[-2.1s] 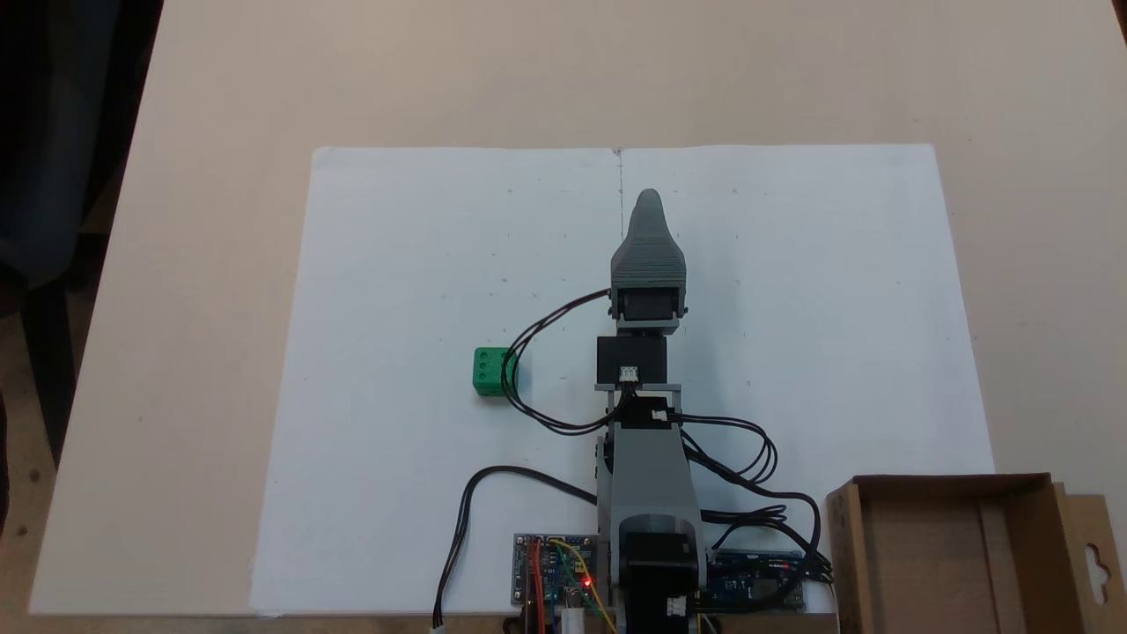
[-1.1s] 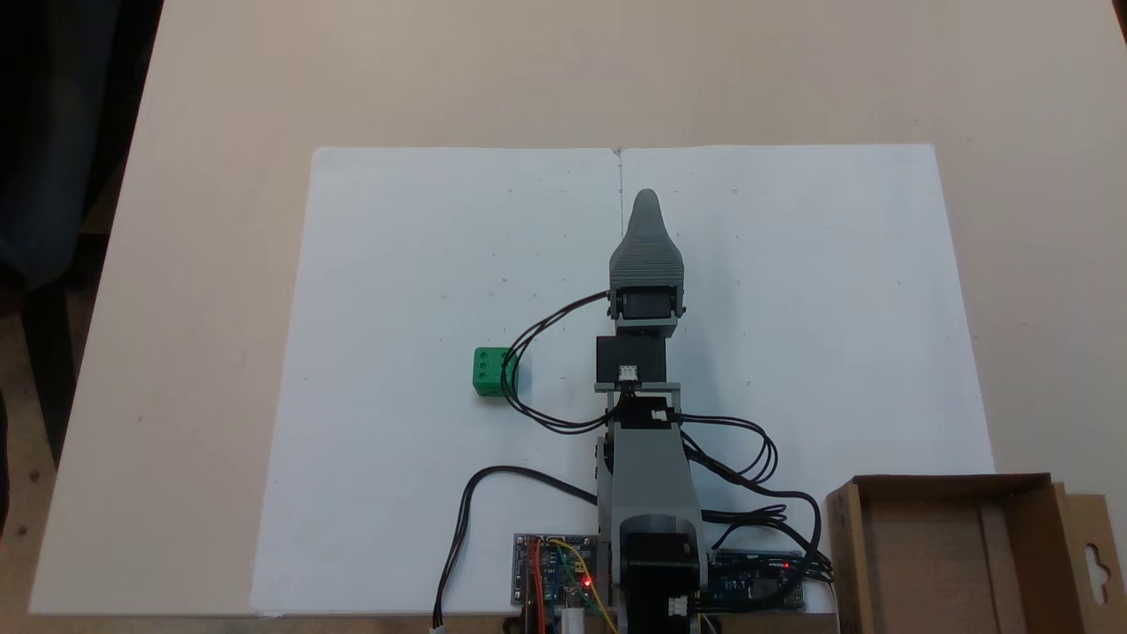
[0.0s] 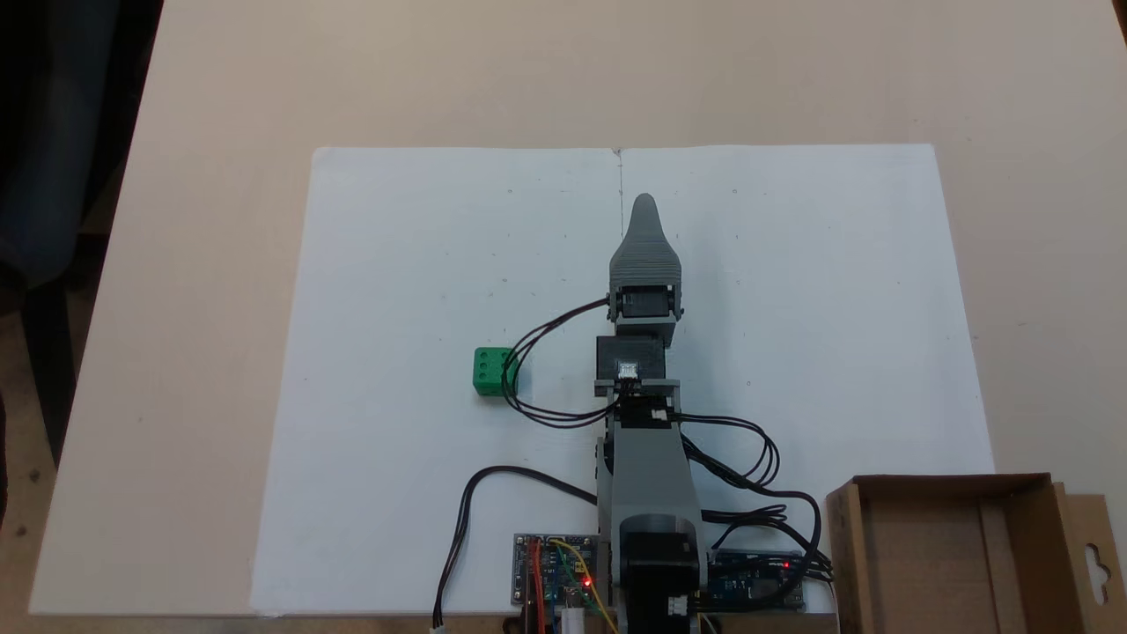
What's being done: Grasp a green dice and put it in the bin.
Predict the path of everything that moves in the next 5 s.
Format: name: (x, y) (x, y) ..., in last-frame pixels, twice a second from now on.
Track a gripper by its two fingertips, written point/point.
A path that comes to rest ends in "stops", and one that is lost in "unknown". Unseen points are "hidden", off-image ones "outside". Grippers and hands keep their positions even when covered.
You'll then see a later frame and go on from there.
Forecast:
gray robot gripper: (645, 194)/(645, 202) (641, 122)/(641, 130) (572, 220)/(575, 229) (552, 274)/(556, 283) (543, 317)/(549, 325) (535, 360)/(542, 368) (520, 365)/(533, 380) (504, 361)/(523, 384) (488, 358)/(512, 387) stops

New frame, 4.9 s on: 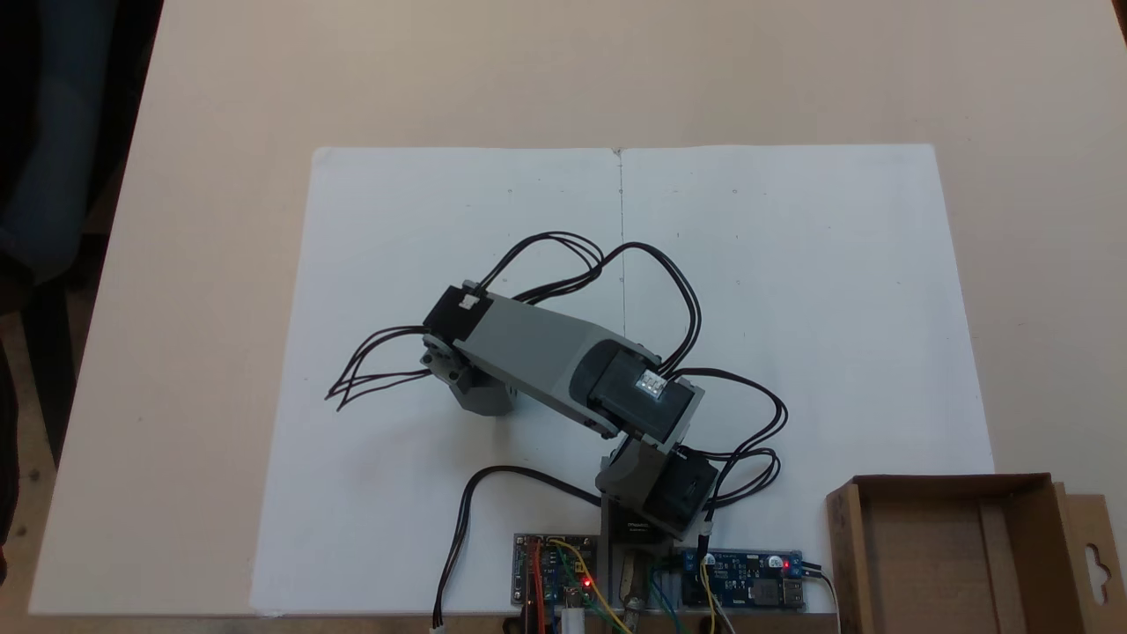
green dice: hidden hidden hidden hidden hidden hidden hidden hidden (958, 611) (932, 623) (932, 623)
gray robot gripper: (481, 359)/(509, 391) (486, 365)/(507, 389) (490, 368)/(511, 393) (618, 302)/(624, 326) (747, 236)/(737, 259) (890, 231)/(864, 249) (1085, 468)/(1048, 467) (986, 542)/(951, 535) (1028, 548)/(951, 537) (1085, 365)/(1062, 370) (803, 137)/(798, 150)

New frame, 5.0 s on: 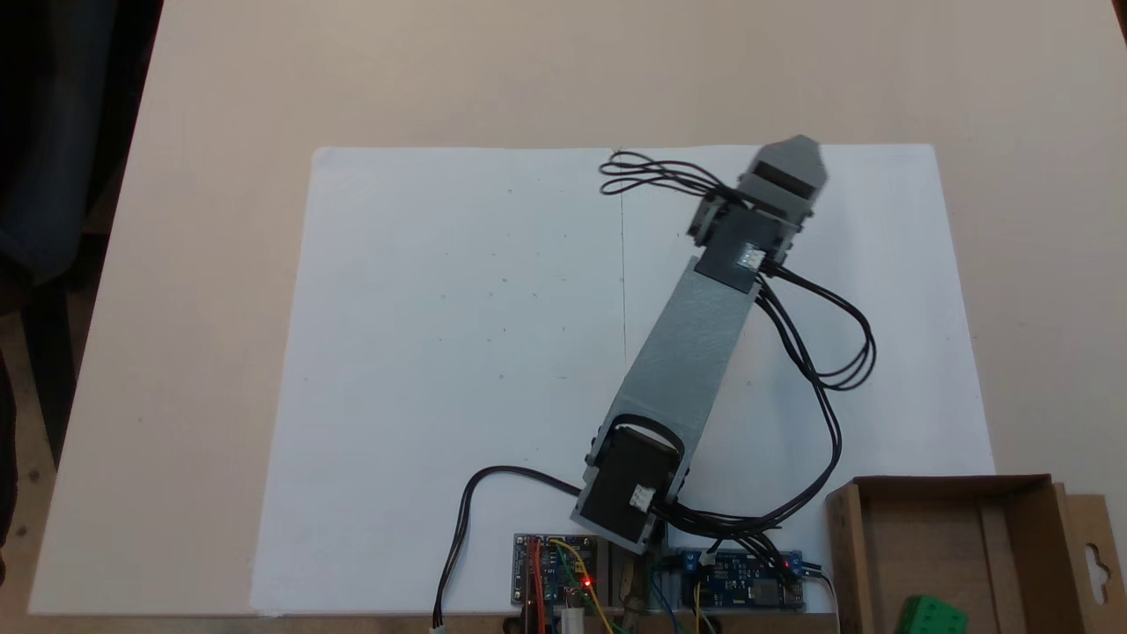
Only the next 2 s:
gray robot gripper: (803, 137)/(798, 150) (637, 148)/(637, 157) (640, 190)/(640, 199) (645, 198)/(645, 207) (650, 196)/(650, 205)

